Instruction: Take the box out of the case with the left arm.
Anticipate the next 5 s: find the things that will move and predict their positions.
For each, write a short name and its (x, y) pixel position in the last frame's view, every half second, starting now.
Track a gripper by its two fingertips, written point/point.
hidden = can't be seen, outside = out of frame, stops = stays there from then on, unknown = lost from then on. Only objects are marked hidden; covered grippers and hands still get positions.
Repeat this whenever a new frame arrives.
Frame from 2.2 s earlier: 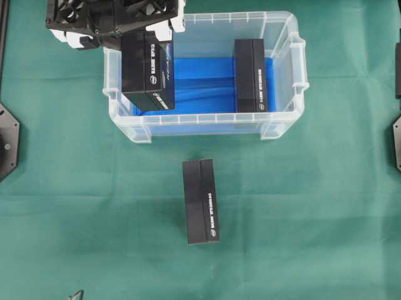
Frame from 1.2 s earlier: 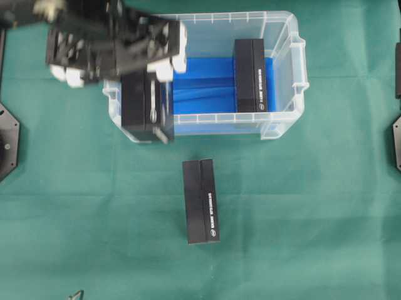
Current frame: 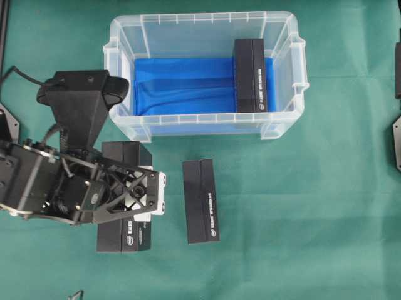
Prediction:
black RealSense box: (125, 196) (137, 186) (144, 196) (147, 196) (149, 196) (150, 196) (147, 197) stops
robot's left gripper: (100, 195)/(142, 196) (115, 186)/(152, 184) (128, 197)/(160, 197) (131, 198)/(162, 197) (129, 198)/(172, 198) (135, 200)/(178, 199) (121, 189)/(169, 187) (109, 187)/(157, 186) (61, 173)/(106, 174) (35, 162)/(78, 163) (39, 121)/(82, 122)

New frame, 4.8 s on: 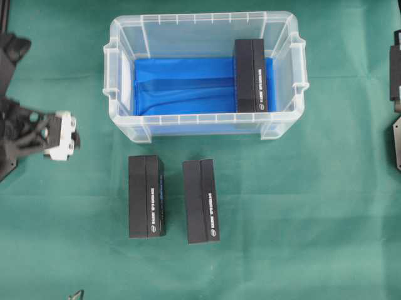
robot's left gripper: (37, 145)/(80, 145) (38, 94)/(81, 92) (38, 83)/(82, 80) (49, 81)/(93, 78) (86, 80)/(132, 78) (150, 71)/(199, 72) (205, 55)/(255, 57) (238, 63)/(286, 68) stops

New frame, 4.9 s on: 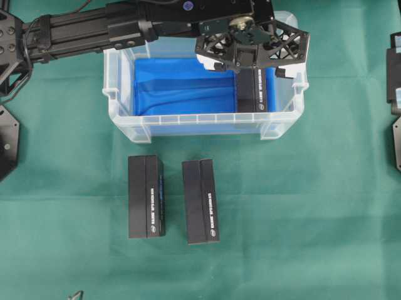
black RealSense box: (251, 79) (251, 79) (251, 79) (251, 79) (251, 79) (251, 79) (247, 79) (246, 79) (247, 74) (248, 63) (249, 56)
robot's left gripper: (238, 65)/(286, 70) (238, 66)/(285, 71) (234, 73)/(280, 78) (233, 75)/(278, 77) (233, 76)/(276, 78) (232, 80)/(275, 81) (229, 81)/(270, 82) (235, 86)/(265, 85) (233, 79)/(266, 77) (233, 52)/(272, 49) (232, 32)/(275, 26)

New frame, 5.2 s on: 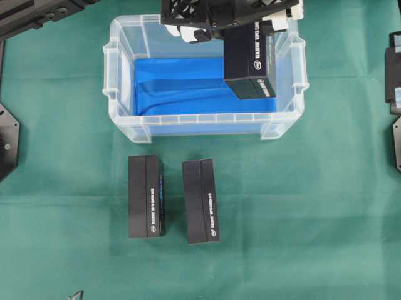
black RealSense box: (249, 54) (249, 54) (249, 55) (250, 64) (254, 129) (243, 204) (242, 197) (238, 200) (242, 203) (241, 199) (245, 204)
robot's left gripper: (232, 32)/(275, 26) (232, 32)/(274, 26) (232, 31)/(274, 25) (233, 37)/(276, 31) (237, 112)/(281, 110) (223, 204)/(268, 204) (222, 196)/(267, 196) (215, 195)/(255, 194) (229, 205)/(263, 204) (228, 200)/(260, 198) (234, 208)/(265, 208)

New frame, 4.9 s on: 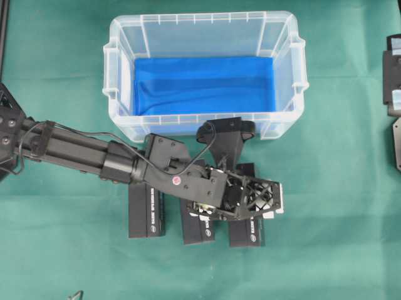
black RealSense box: (244, 205) (249, 198) (256, 199) stops
robot's left gripper: (233, 208)/(264, 207) (239, 200)/(271, 201) (240, 199)/(281, 199) (241, 185)/(283, 184) (261, 173)/(309, 172) (252, 168)/(301, 168) (203, 174)/(250, 177) (87, 179)/(132, 176) (31, 170)/(73, 167) (24, 133)/(65, 128) (22, 83)/(62, 77)

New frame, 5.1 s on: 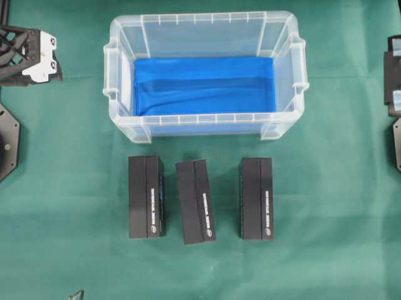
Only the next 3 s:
robot's left gripper: (21, 78)/(61, 72) (20, 72)/(60, 65) stops

